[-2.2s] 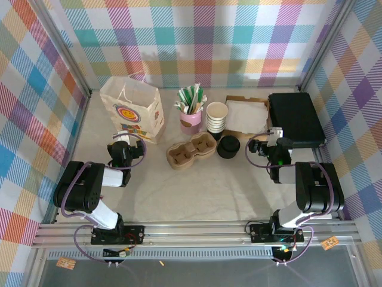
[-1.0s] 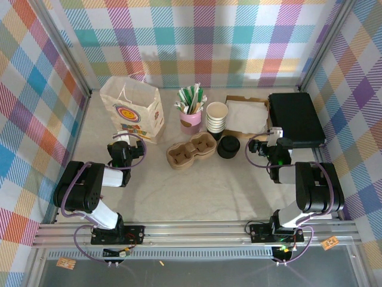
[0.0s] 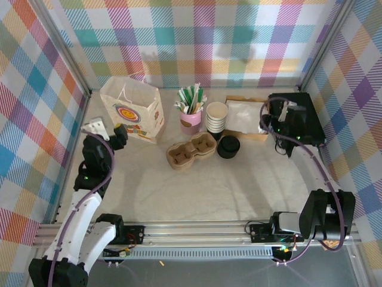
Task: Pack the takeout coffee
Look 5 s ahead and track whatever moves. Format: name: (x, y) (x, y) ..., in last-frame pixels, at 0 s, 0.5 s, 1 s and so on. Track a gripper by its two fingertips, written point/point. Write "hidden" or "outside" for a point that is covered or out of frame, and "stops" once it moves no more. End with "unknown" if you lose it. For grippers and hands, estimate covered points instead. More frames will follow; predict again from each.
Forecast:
robot's left gripper: (100, 130)/(118, 125) (134, 86)/(150, 84) (198, 102)/(208, 102) (199, 109)/(209, 107) (203, 114)/(210, 111) (206, 116)/(212, 114) (206, 115)/(211, 113) (205, 115)/(211, 113) (204, 115)/(209, 113) stops
robot's right gripper: (264, 119)/(279, 123) (270, 105)/(282, 111) (257, 134)/(267, 140) (252, 135)/(262, 142) (250, 135)/(259, 141) stops

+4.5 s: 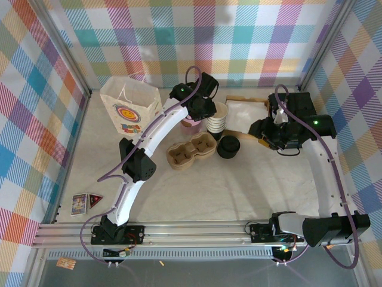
black paper coffee cup: (217, 115) (217, 115) (217, 115) (218, 115) (218, 115) (217, 115) (217, 114) (218, 112) (218, 109) (217, 104) (213, 95)
robot's left gripper: (205, 114)/(208, 113) (205, 114)/(208, 113) (205, 115)/(208, 113) (207, 113)/(208, 113) (207, 113)/(207, 113) (206, 112)/(206, 112) (206, 112)/(206, 112) (206, 109)/(207, 109) (207, 107)/(207, 107) (205, 101)/(205, 101) (202, 94)/(202, 93)

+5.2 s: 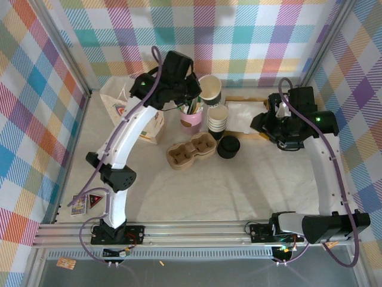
black paper coffee cup: (210, 91) (201, 115) (208, 154) (205, 173) (207, 171) (207, 174) (207, 176) (207, 178) stops
robot's left gripper: (196, 90)/(196, 90) (186, 111)/(186, 111) (197, 147)/(197, 147) (194, 167)/(194, 167) (196, 165)/(196, 165) (197, 168)/(197, 168) (197, 169)/(197, 169) (196, 173)/(197, 173) (195, 172)/(198, 173) (190, 168)/(201, 170) (166, 135)/(187, 138)
robot's right gripper: (252, 126)/(260, 133) (251, 130)/(262, 135) (254, 131)/(266, 136) (252, 141)/(263, 144) (248, 140)/(258, 144) (245, 140)/(255, 144) (244, 141)/(254, 144) (240, 142)/(250, 145) (240, 142)/(250, 145) (239, 141)/(250, 144) (231, 137)/(248, 134)

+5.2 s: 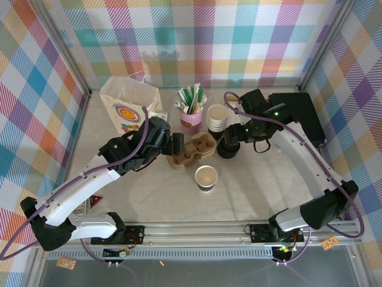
robot's left gripper: (158, 135)/(179, 137) (154, 138)/(174, 139) (157, 137)/(178, 139) (158, 142)/(178, 141) (159, 143)/(178, 141) stops
robot's right gripper: (230, 139)/(247, 136) (227, 141)/(243, 141) (221, 139)/(238, 139) (222, 138)/(238, 139) (223, 140)/(239, 140) (223, 142)/(239, 142) (223, 142)/(239, 142) (223, 144)/(239, 143) stops

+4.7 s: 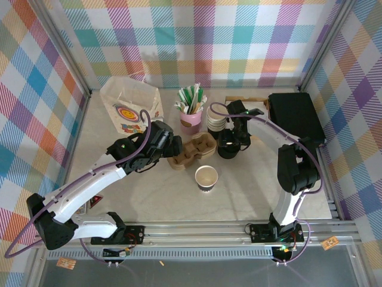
black plastic cup lid: (230, 145) (231, 145) (231, 145) (231, 144) (232, 144) (233, 144) (234, 143) (234, 145) (234, 145) (227, 152) (215, 163)
black plastic cup lid: (229, 146) (230, 147) (230, 147) (230, 146) (239, 153) (247, 160) (250, 164) stops
robot's left gripper: (156, 144)/(176, 142) (156, 145)/(175, 142) (155, 145)/(175, 143) (155, 145)/(175, 143) (155, 145)/(174, 143) (178, 148)/(193, 148) (179, 144)/(194, 145) (177, 144)/(192, 145) (176, 144)/(191, 145) (170, 141)/(186, 142) (160, 141)/(177, 142)
robot's right gripper: (224, 145)/(239, 144) (225, 145)/(239, 145) (226, 144)/(239, 143) (226, 144)/(239, 144) (229, 142)/(242, 144) (228, 140)/(241, 142) (228, 141)/(242, 143) (229, 142)/(242, 144) (229, 142)/(242, 145) (229, 143)/(243, 144) (216, 160)/(230, 157)

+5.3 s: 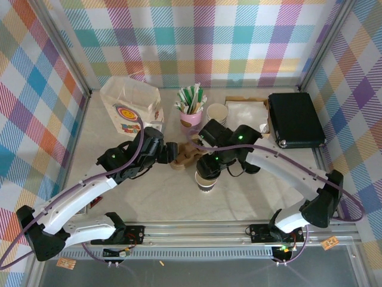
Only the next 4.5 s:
robot's left gripper: (156, 145)/(173, 146) (149, 151)/(165, 152) (148, 152)/(165, 153) (148, 153)/(164, 153) stops
robot's right gripper: (204, 170)/(217, 163) (201, 173)/(214, 166) (202, 176)/(215, 168) (201, 177)/(214, 170) stops

